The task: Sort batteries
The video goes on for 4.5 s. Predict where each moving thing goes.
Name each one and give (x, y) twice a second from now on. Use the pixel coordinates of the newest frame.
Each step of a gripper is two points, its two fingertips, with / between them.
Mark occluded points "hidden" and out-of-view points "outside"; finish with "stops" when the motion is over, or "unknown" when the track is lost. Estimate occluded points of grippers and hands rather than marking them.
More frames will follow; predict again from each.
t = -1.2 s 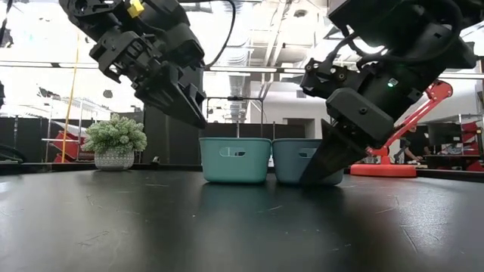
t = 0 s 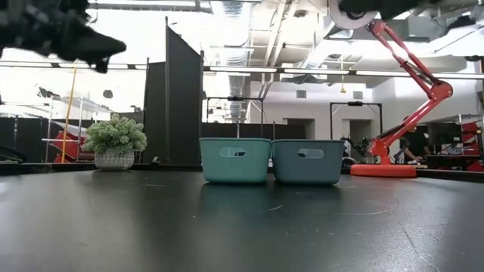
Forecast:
left gripper: (126, 48)/(124, 44) (120, 66)/(119, 62) (121, 70)/(120, 65) stops
right gripper: (339, 8)/(340, 4) (367, 63)/(366, 56) (384, 76)/(383, 71) (387, 67)/(388, 63) stops

